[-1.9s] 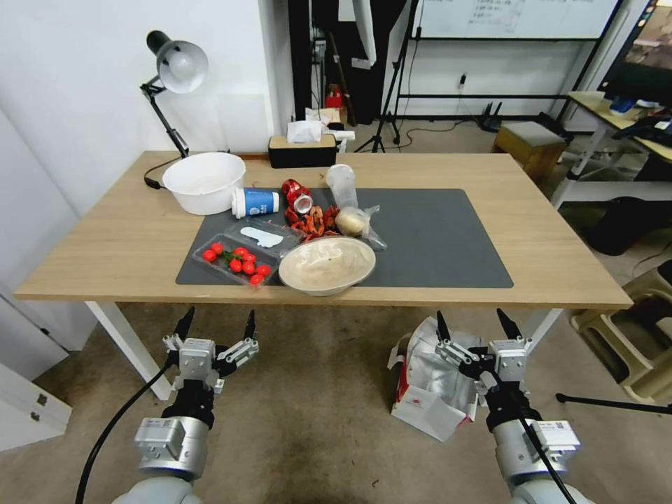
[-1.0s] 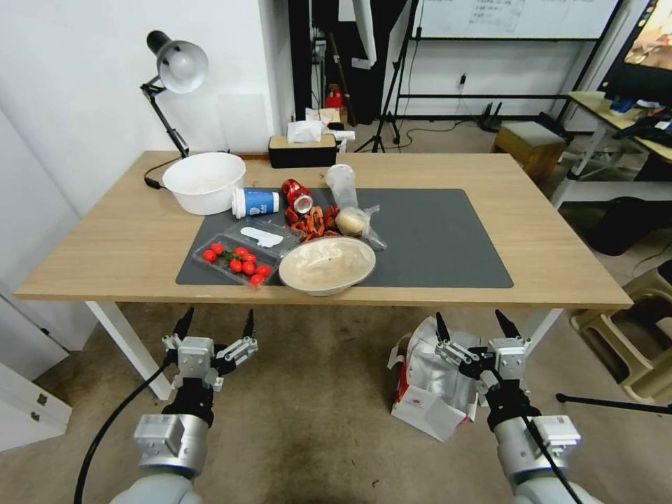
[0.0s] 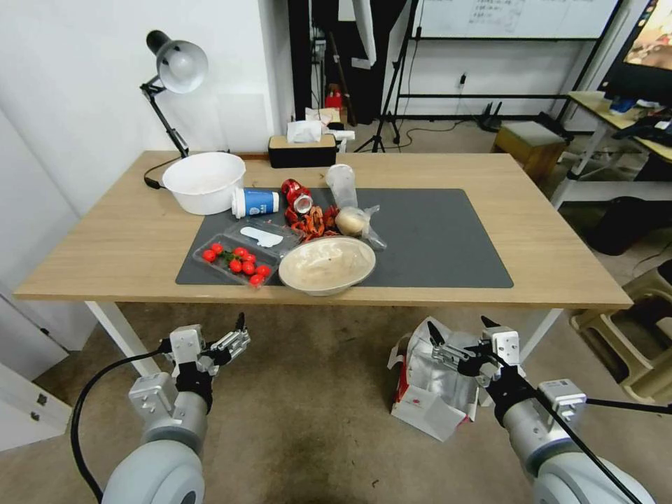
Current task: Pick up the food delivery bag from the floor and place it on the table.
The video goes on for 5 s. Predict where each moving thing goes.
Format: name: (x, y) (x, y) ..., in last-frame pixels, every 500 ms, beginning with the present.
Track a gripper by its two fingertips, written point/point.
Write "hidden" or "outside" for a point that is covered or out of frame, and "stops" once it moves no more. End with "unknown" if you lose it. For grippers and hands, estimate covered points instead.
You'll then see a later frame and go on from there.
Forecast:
white and red food delivery bag: (434, 378) (435, 376) (437, 374) (440, 371) (441, 369) (443, 365) (445, 362) (447, 359) (449, 356) (452, 352) (454, 349)

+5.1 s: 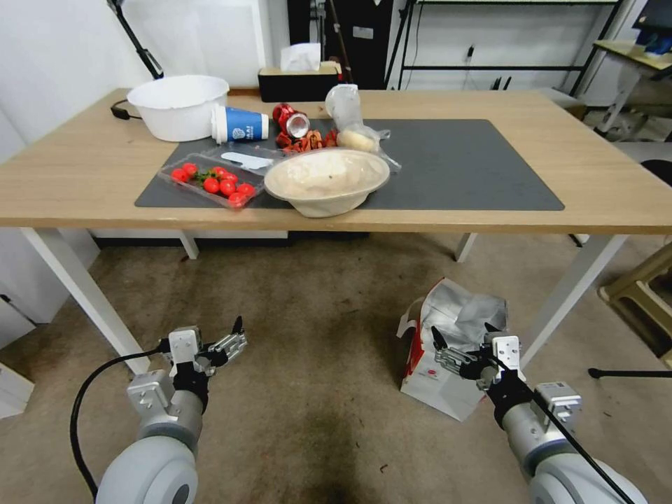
white and red food delivery bag: (455, 349) (458, 344) (460, 341) (462, 337) (465, 334) (467, 330) (470, 326) (472, 323) stops
robot's right gripper: (486, 325)/(434, 328) (487, 322)/(436, 326) (485, 323)/(434, 326) (486, 321)/(435, 324) (486, 321)/(435, 325) (486, 322)/(435, 325) (485, 324)/(434, 327) (485, 325)/(434, 328) (484, 327)/(434, 330) (511, 300)/(459, 304) (547, 279)/(499, 280)

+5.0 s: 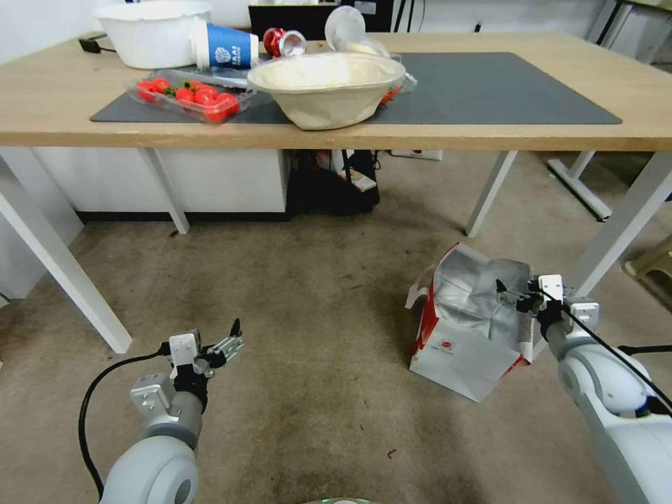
white and red food delivery bag: (472, 321) (472, 321) (472, 321) (472, 321) (471, 321) (469, 320) (468, 323) (462, 338) (456, 353) (448, 366) (440, 377)
robot's left gripper: (191, 330)/(239, 319) (186, 332)/(235, 320) (185, 335)/(234, 323) (182, 335)/(232, 322) (182, 335)/(231, 323) (182, 334)/(231, 322) (179, 334)/(228, 321) (177, 332)/(227, 319) (174, 330)/(224, 317) stops
robot's right gripper: (547, 279)/(499, 280) (546, 275)/(500, 274) (544, 278)/(499, 277) (534, 278)/(492, 276) (522, 279)/(495, 278) (509, 278)/(506, 278) (497, 279)/(497, 279) (484, 265)/(483, 265) (470, 264)/(470, 264) (452, 272)/(452, 272) (443, 278)/(443, 278)

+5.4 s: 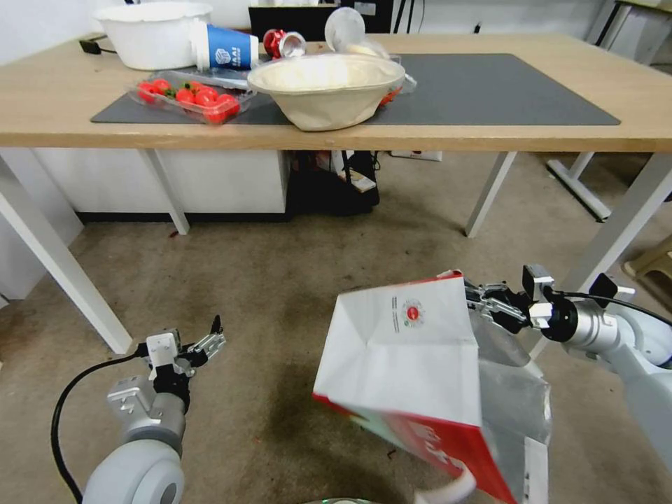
white and red food delivery bag: (433, 386) (431, 392) (430, 397) (428, 400) (427, 402) (428, 402) (428, 404) stops
robot's right gripper: (440, 279)/(440, 280) (453, 295)/(453, 295) (456, 299)/(456, 299) (455, 301)/(455, 302) (452, 305)/(452, 306) stops

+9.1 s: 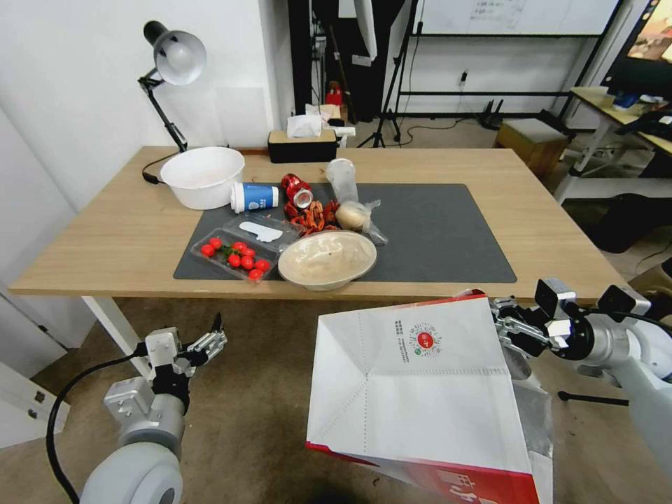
white and red food delivery bag: (428, 413) (431, 408) (433, 404) (452, 384) (487, 329) (501, 253) (498, 164) (527, 157) (511, 158) (509, 173) (509, 174)
robot's right gripper: (455, 312)/(455, 312) (456, 312)/(457, 312) (457, 313)/(457, 313) (493, 278)/(493, 279) (531, 240)/(531, 240) (585, 118)/(585, 118) (616, 23)/(616, 23) (622, 34)/(622, 34) (593, 54)/(593, 54) (574, 97)/(574, 97) (574, 101)/(574, 99)

